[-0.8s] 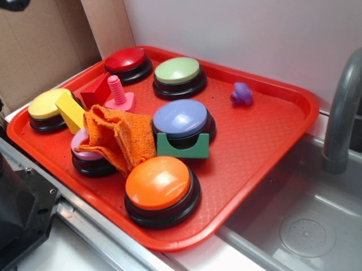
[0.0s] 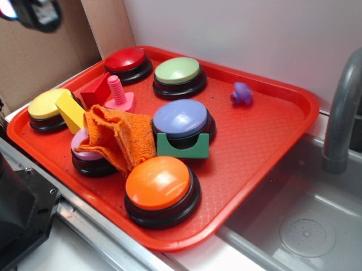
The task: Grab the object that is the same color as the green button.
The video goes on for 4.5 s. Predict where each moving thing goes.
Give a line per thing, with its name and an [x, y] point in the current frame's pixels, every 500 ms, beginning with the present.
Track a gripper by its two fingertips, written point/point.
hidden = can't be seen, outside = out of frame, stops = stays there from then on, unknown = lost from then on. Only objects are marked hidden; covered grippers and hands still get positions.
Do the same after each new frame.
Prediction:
green arch block: [183, 147] [183, 147] [183, 147] [183, 147] [187, 146] [182, 143] [176, 131] [171, 119] [150, 74] [114, 21]
orange cloth: [118, 137] [118, 137] [118, 137] [118, 137] [118, 139] [116, 139] [116, 136] [115, 133] [117, 116] [144, 121]
robot's right gripper: [23, 24]/[53, 32] [85, 65]/[128, 75] [127, 106]/[177, 121] [141, 126]/[190, 135] [145, 139]/[192, 147] [152, 145]/[180, 148] [154, 143]/[169, 145] [145, 121]/[160, 123] [125, 58]/[139, 61] [85, 3]/[97, 4]

